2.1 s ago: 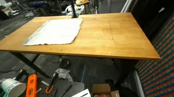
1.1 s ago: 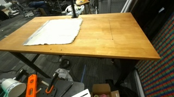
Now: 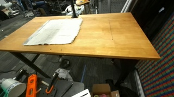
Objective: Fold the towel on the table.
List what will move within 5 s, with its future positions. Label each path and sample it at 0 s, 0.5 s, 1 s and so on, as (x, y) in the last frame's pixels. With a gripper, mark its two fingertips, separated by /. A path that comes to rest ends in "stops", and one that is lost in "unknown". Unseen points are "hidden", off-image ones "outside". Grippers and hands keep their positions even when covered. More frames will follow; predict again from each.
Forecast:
gripper: (35, 10)/(27, 10) (52, 18)/(43, 16) (63, 31)/(54, 27) (64, 42)/(56, 37) (64, 41)/(56, 36) (67, 33)/(58, 30) (73, 36)/(65, 33) (79, 39)/(70, 36) (77, 40)/(70, 37) (71, 39)/(70, 39) (72, 37)/(71, 36)

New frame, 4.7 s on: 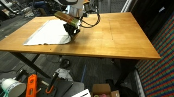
white towel: (55, 32) (56, 32) (56, 32) (56, 32) (56, 32) (55, 32) (55, 32) (54, 31) (52, 31) (50, 31) (48, 31)
gripper: (71, 39)/(70, 38) (72, 33)/(71, 32) (71, 31)/(68, 31) (77, 37)/(68, 36) (77, 42)/(66, 40) (71, 42)/(65, 39) (68, 40)/(67, 40) (69, 38)/(68, 37) (59, 36)/(58, 35) (47, 32)/(46, 32) (40, 33)/(39, 33)

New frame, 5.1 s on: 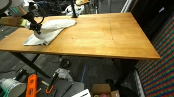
gripper: (40, 33)/(38, 33) (35, 39)/(33, 39) (31, 37)/(28, 37) (38, 36)/(29, 36) (46, 22)/(36, 20) (55, 16)/(47, 12) (66, 22)/(59, 19) (73, 25)/(66, 22) (71, 27)/(67, 26) (68, 27)/(67, 27) (66, 24)/(65, 24)

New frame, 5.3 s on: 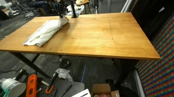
white towel: (46, 31) (46, 31) (44, 31) (43, 32) (43, 31) (42, 30) (42, 28) (42, 28) (43, 29) (43, 31) (43, 31)
gripper: (62, 18)/(61, 18) (50, 16)/(49, 16) (35, 18)/(35, 18) (33, 16)/(33, 15) (37, 13)/(37, 13) (38, 12)/(38, 12) (38, 6)/(38, 5) (43, 8)/(43, 7) (42, 16)/(43, 14) (41, 18)/(39, 13) (43, 27)/(38, 24)

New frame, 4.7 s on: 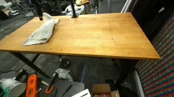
gripper: (42, 20)/(39, 16) (41, 31)/(36, 29) (37, 33)/(29, 31) (34, 33)/(25, 32) (33, 34)/(24, 32) (35, 35)/(28, 34) (36, 36)/(34, 36) (38, 34)/(36, 34) (36, 35)/(35, 35) (30, 37)/(28, 36) (24, 39)/(23, 38)

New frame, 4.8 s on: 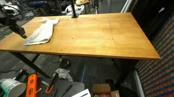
gripper: (26, 38)/(25, 37) (25, 38)/(22, 37) (32, 35)/(26, 33) (36, 38)/(30, 37) (38, 38)/(35, 38) (37, 39)/(36, 39) (31, 40)/(29, 40) (24, 40)/(22, 39) (35, 40)/(28, 39) (39, 41)/(30, 41) (36, 41)/(32, 42)

